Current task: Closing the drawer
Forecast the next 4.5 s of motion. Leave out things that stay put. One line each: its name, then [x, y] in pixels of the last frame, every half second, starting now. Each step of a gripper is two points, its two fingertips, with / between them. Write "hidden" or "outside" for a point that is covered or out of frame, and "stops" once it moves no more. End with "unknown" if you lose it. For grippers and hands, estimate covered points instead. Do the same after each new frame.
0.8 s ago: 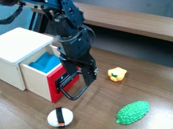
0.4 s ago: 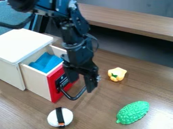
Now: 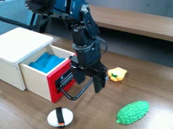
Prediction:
wooden drawer with red front and black handle: [52, 73] [52, 73] [49, 72] [43, 70] [38, 67] [33, 65] [28, 63] [26, 61] stops
black robot gripper: [80, 83]/[98, 92] [74, 80]/[92, 87] [67, 79]/[86, 85] [59, 77]/[78, 83] [52, 74]/[71, 81] [45, 71]/[63, 79] [39, 71]/[57, 80] [37, 71]/[55, 78] [45, 71]/[63, 79] [50, 68]/[69, 75]

